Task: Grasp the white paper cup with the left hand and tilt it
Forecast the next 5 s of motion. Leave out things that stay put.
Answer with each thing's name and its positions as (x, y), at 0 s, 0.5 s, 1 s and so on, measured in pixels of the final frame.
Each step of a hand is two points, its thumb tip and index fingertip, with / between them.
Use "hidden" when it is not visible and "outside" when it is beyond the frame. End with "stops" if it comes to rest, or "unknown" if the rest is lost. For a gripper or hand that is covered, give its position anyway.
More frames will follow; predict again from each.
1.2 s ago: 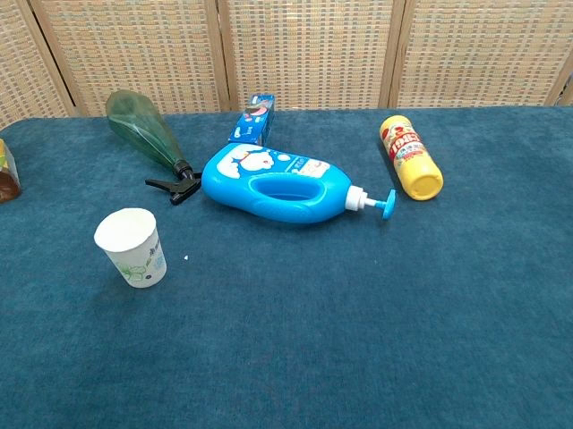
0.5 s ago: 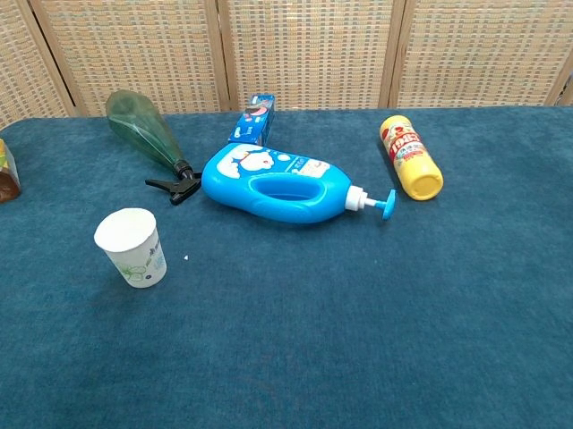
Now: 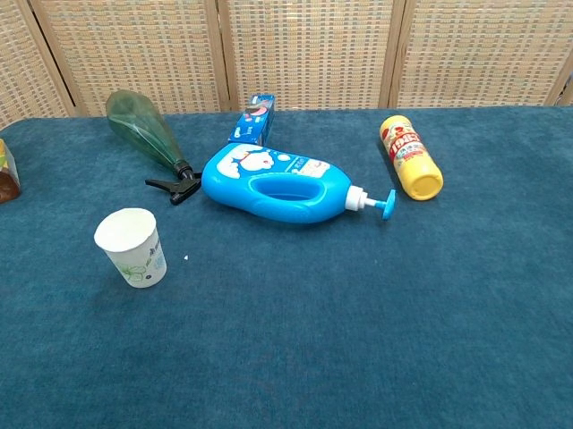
white paper cup: (133, 247) (133, 247) (133, 247) (135, 246) (149, 238) (155, 236) (131, 252) (123, 254) (123, 254) (123, 254) (135, 242)
left robot hand: outside (4, 249)/(73, 143) (85, 273)/(138, 199) (115, 263)/(155, 206) (140, 244)/(161, 208) (144, 249)/(159, 206) (118, 274)/(139, 215) (108, 281)/(139, 201) (139, 286)/(168, 223) (147, 281)/(174, 236) (156, 257)/(181, 223)

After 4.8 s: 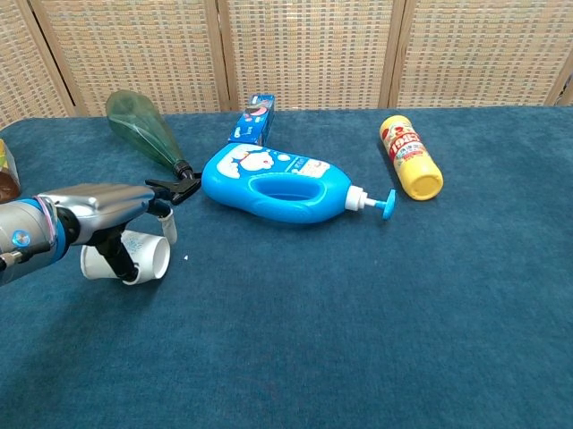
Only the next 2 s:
white paper cup: (124, 255) (148, 225) (151, 228) (157, 256) (142, 263)
left robot hand: (148, 275)/(173, 242) (166, 231)/(186, 194) (164, 226)/(176, 187) (162, 254)/(178, 215) (131, 274)/(149, 225)

